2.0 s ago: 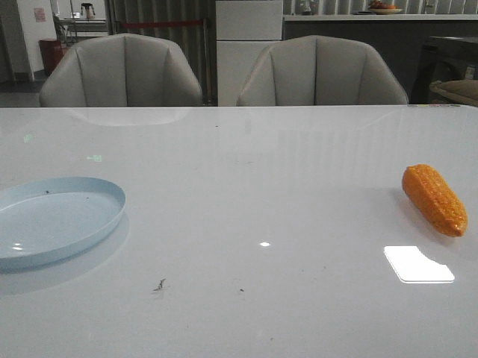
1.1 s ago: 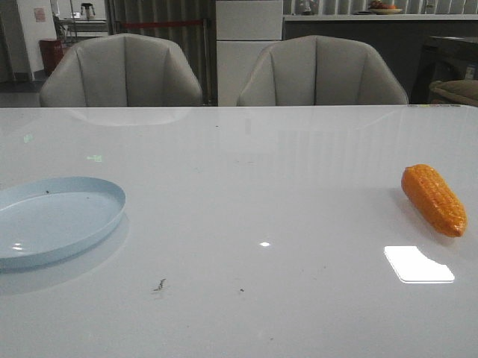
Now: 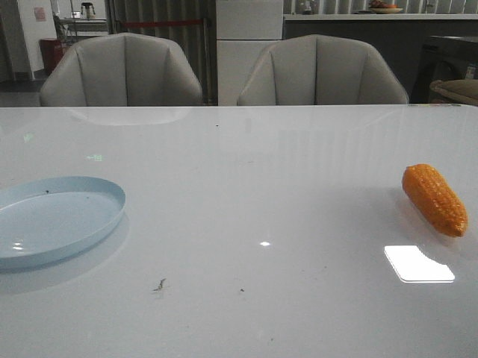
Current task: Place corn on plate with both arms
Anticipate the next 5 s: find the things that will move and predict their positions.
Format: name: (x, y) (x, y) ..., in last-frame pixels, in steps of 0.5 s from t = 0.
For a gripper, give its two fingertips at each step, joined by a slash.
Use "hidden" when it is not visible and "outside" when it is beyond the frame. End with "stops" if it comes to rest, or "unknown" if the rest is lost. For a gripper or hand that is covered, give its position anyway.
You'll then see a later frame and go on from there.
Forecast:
light blue plate: (40, 222) (40, 222) (40, 222) (40, 222) (40, 222) (49, 208) (89, 157) (177, 47) (244, 162) (254, 217) (254, 217)
robot's left gripper: outside outside outside outside outside/(1, 217) outside (5, 141)/(14, 139) (116, 64)/(123, 59) (186, 174)/(194, 172) (177, 209)/(202, 203) (150, 73)/(175, 63)

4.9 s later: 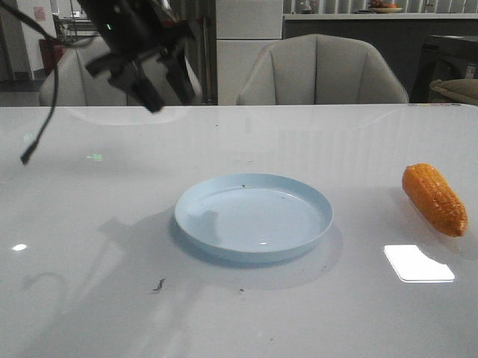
orange corn cob: (435, 200) (435, 200) (435, 200) (435, 200) (431, 184) (310, 122) (251, 187) (251, 206) stops
robot's left gripper: (165, 108)/(191, 100) outside outside outside outside outside outside outside outside outside outside
robot's right gripper: outside outside (441, 90)/outside (422, 163)/(470, 167) (419, 165)/(457, 169) (294, 86)/(328, 88) (228, 173)/(263, 168) (223, 150)/(269, 145) outside outside outside

